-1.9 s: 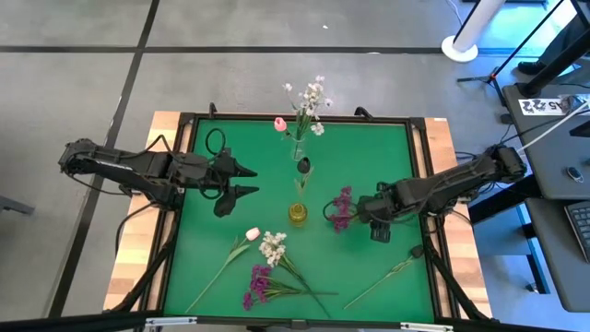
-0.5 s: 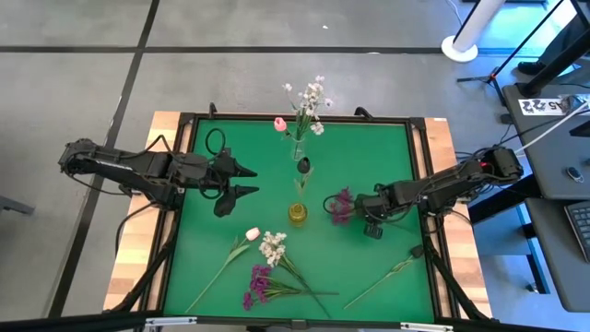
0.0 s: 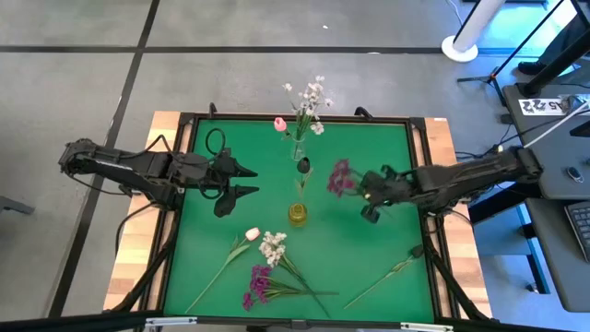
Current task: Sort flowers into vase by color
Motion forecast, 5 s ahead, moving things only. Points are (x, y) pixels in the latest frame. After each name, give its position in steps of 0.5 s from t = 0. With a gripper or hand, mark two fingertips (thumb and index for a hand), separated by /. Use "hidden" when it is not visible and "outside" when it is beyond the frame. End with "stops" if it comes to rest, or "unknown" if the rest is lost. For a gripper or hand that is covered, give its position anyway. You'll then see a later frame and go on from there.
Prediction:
purple flower bunch: (350, 183) (372, 155) (357, 171) (342, 187) (329, 193) (317, 194) (310, 195) stops
robot's left gripper: (257, 176)/(258, 189) (257, 176)/(258, 189) (257, 176)/(258, 189) (259, 177)/(261, 190) (262, 178)/(264, 190) (262, 178)/(264, 190) (262, 178)/(264, 190) (262, 178)/(264, 190) (260, 178)/(263, 191) (260, 178)/(263, 191) (250, 197)/(251, 209)
robot's right gripper: (362, 194)/(362, 193) (354, 170)/(354, 169) (331, 194)/(331, 194) (317, 200)/(317, 199) (308, 197)/(308, 197) (302, 202)/(302, 201) (301, 200)/(301, 198) (301, 202)/(301, 194) (306, 206)/(307, 192) (327, 205)/(328, 191) (349, 220)/(350, 207)

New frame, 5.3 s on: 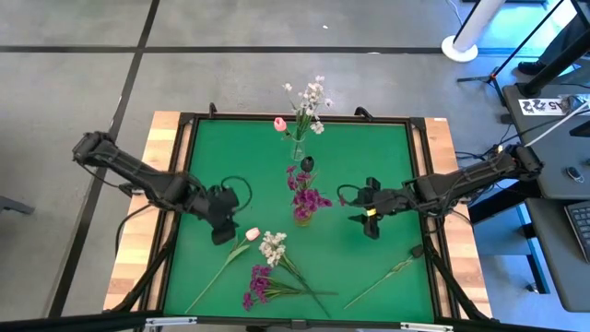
pink tulip: (230, 260) (230, 260) (229, 260) (228, 255) (229, 243) (226, 207) (221, 166) (221, 140) (225, 100) (244, 70) (269, 68)
robot's left gripper: (233, 216)/(237, 226) (223, 246)/(227, 257) (223, 253)/(228, 263) (223, 253)/(226, 261) (227, 250)/(227, 250) (233, 203)/(233, 204) (224, 152)/(225, 153) (229, 147)/(229, 148) (235, 91)/(236, 92) (258, 77)/(258, 78) (277, 76)/(277, 76)
robot's right gripper: (348, 218)/(350, 205) (346, 218)/(348, 205) (344, 218)/(345, 205) (340, 217)/(341, 204) (334, 219)/(332, 205) (334, 219)/(332, 205) (335, 194)/(338, 179) (339, 188)/(342, 173) (353, 168)/(361, 156) (353, 158)/(363, 147) (354, 149)/(364, 139)

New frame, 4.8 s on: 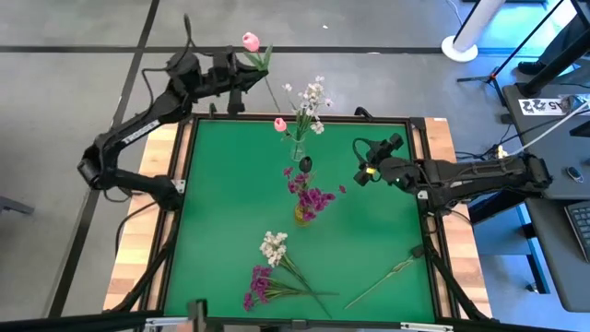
pink tulip: (261, 65) (280, 74) (292, 89) (297, 101) (298, 109) (296, 124) stops
human hand: (192, 329)/(193, 322) (227, 317)/(228, 309) (247, 318)/(248, 312) (251, 320)/(252, 315) (251, 319)/(252, 311) (240, 322)/(241, 312) (199, 328)/(202, 320) outside outside outside outside
robot's left gripper: (267, 72)/(267, 73) (284, 83)/(284, 84) (297, 98)/(297, 99) (297, 110)/(297, 111) (297, 109)/(297, 110) (296, 107)/(297, 115) (261, 93)/(265, 105) (241, 123)/(243, 135) (244, 184)/(242, 196) (238, 208)/(237, 220) (240, 216)/(239, 228)
robot's right gripper: (355, 150)/(365, 140) (354, 147)/(364, 137) (353, 149)/(362, 139) (349, 151)/(358, 141) (347, 152)/(356, 142) (345, 152)/(354, 142) (345, 153)/(353, 142) (361, 181)/(365, 168) (364, 249)/(364, 234) (378, 280)/(379, 267) (388, 274)/(388, 261)

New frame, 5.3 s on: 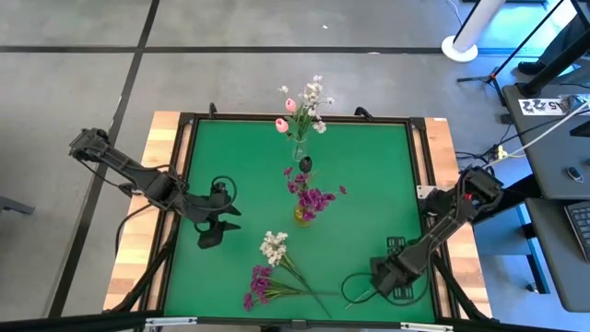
black tulip: (391, 272) (391, 269) (391, 265) (386, 255) (370, 242) (349, 249) (313, 225) (277, 200) (273, 196) (265, 196) (259, 196)
robot's left gripper: (240, 216)/(239, 227) (241, 215)/(240, 227) (241, 215)/(240, 227) (243, 215)/(242, 227) (252, 225)/(248, 238) (251, 222)/(246, 238) (253, 200)/(255, 214) (246, 192)/(251, 204) (239, 189)/(240, 206) (260, 189)/(260, 204) (266, 198)/(265, 213)
robot's right gripper: (399, 279)/(398, 265) (398, 277)/(396, 263) (396, 261)/(396, 260) (389, 240)/(389, 240) (360, 229)/(360, 229) (325, 250)/(325, 250) (286, 226)/(286, 226) (270, 204)/(270, 204) (272, 197)/(272, 196) (264, 201)/(264, 201) (259, 203)/(258, 203)

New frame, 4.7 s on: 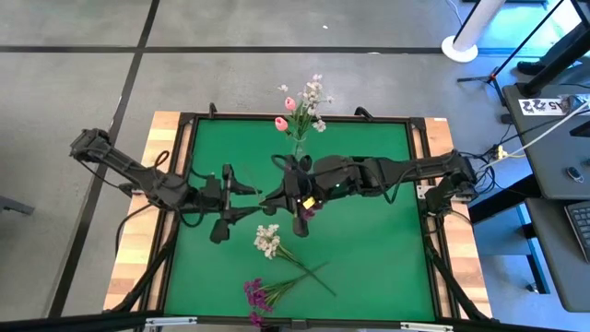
black tulip: (260, 196) (259, 196) (259, 195) (261, 192) (257, 187) (254, 189) (254, 199) (254, 208) stops
robot's left gripper: (261, 193)/(260, 208) (267, 195)/(267, 210) (267, 199)/(266, 208) (267, 204)/(267, 205) (264, 203)/(264, 204) (248, 203)/(248, 203) (239, 227)/(239, 227) (239, 231)/(239, 231) stops
robot's right gripper: (261, 204)/(261, 203) (259, 203)/(259, 203) (259, 204)/(259, 204) (261, 205)/(260, 204) (280, 208)/(278, 194) (316, 212)/(310, 193) (281, 215)/(277, 203) (270, 202)/(265, 195) (272, 197)/(267, 191) (271, 190)/(268, 186) (270, 188)/(269, 188)

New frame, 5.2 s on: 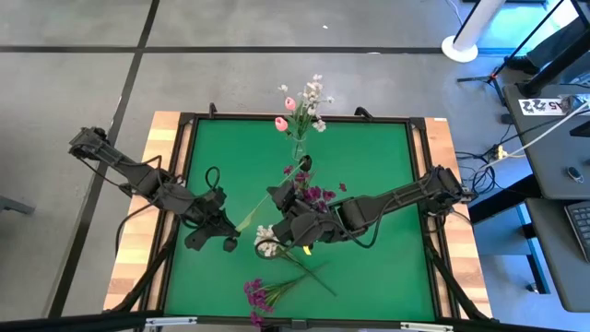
black tulip: (255, 210) (253, 207) (245, 198) (247, 198) (248, 197) (256, 184) (275, 157) (308, 142) (365, 138) (384, 143) (382, 151)
robot's left gripper: (238, 235)/(238, 235) (237, 229)/(234, 235) (228, 209)/(222, 219) (235, 218)/(231, 233) (224, 203)/(220, 220) (222, 179)/(220, 198) (223, 170)/(223, 189) (228, 177)/(228, 196) (230, 178)/(231, 196) (242, 181)/(243, 200) (241, 176)/(243, 194)
robot's right gripper: (270, 188)/(270, 188) (273, 183)/(273, 183) (273, 178)/(273, 178) (276, 174)/(276, 174) (280, 172)/(280, 172) (275, 171)/(275, 170) (303, 149)/(304, 149) (327, 152)/(327, 152) (355, 153)/(355, 152) (360, 161)/(361, 161) (362, 169)/(362, 169)

